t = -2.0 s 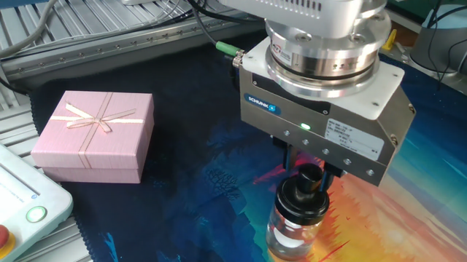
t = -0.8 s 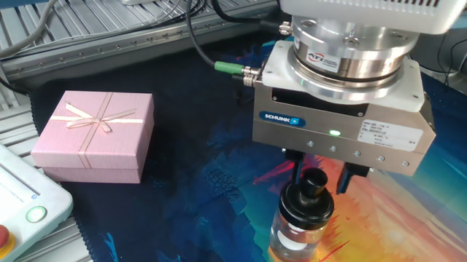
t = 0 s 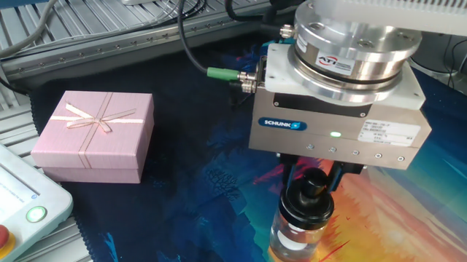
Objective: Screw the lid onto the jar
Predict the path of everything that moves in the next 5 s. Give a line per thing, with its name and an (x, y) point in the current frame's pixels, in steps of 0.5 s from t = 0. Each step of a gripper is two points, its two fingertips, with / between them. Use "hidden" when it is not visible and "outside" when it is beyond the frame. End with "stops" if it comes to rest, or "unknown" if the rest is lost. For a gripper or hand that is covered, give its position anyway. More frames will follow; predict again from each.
gripper: (287, 188)/(331, 192) (291, 188)/(333, 191) (294, 191)/(334, 190) (295, 192)/(334, 190) (298, 193)/(336, 191) (304, 192)/(332, 190) (304, 191)/(331, 190) (302, 190)/(330, 190) (300, 188)/(328, 190) stops

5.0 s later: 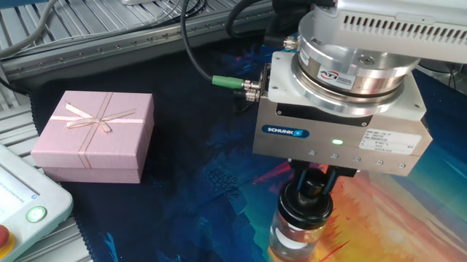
black lid with knob: (306, 200) (306, 201) (305, 200) (304, 199) (304, 198) (304, 199) (304, 199) (299, 198) (297, 197) stops
clear glass jar: (298, 231) (298, 231) (297, 231) (296, 230) (296, 229) (296, 230) (296, 230) (292, 229) stops
gripper: (298, 189)/(326, 193) (298, 190)/(326, 194) (297, 188)/(324, 194) (296, 186)/(322, 194) (295, 185)/(321, 194) (295, 185)/(320, 195) (294, 186)/(320, 196) (289, 183)/(314, 196) (287, 182)/(311, 196) (283, 178)/(305, 196) (282, 180)/(302, 200)

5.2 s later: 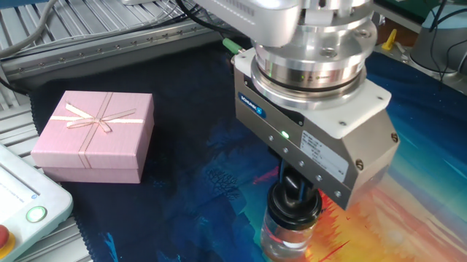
gripper: (282, 181)/(301, 202) (280, 184)/(298, 205) (278, 185)/(296, 207) (280, 184)/(300, 204) (284, 179)/(305, 198) (286, 178)/(307, 196) (289, 179)/(311, 196) (290, 180)/(313, 197) (288, 182)/(310, 199) (292, 183)/(314, 202) (286, 177)/(329, 205)

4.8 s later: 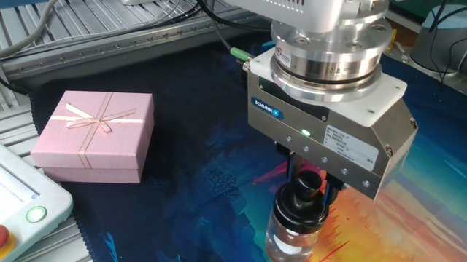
gripper: (290, 180)/(325, 205) (279, 172)/(333, 205) (282, 168)/(341, 202) (287, 175)/(336, 196) (292, 184)/(355, 194) (282, 194)/(348, 198) (279, 198)/(337, 198) (284, 199)/(334, 197) (293, 199)/(333, 195) (300, 197)/(336, 192) (299, 196)/(335, 191)

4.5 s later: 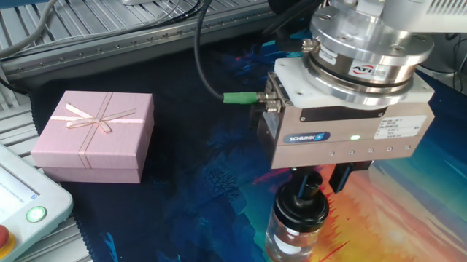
gripper: (300, 197)/(336, 192) (299, 196)/(335, 191) (298, 194)/(334, 189) (294, 194)/(330, 188) (293, 194)/(328, 187) (293, 192)/(323, 186) (296, 194)/(321, 188) (296, 195)/(321, 189) (293, 193)/(319, 189) stops

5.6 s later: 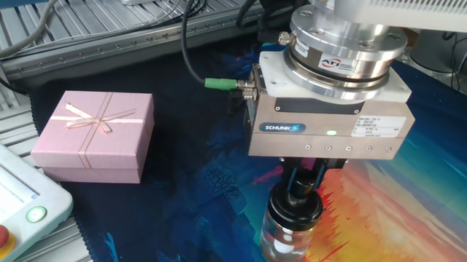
gripper: (288, 189)/(316, 189) (287, 188)/(315, 190) (288, 188)/(315, 192) (290, 189)/(317, 194) (291, 189)/(319, 195) (291, 188)/(319, 196) (293, 187)/(320, 198) (293, 186)/(319, 199) (292, 186)/(317, 201) (290, 185)/(314, 203) (295, 186)/(318, 205)

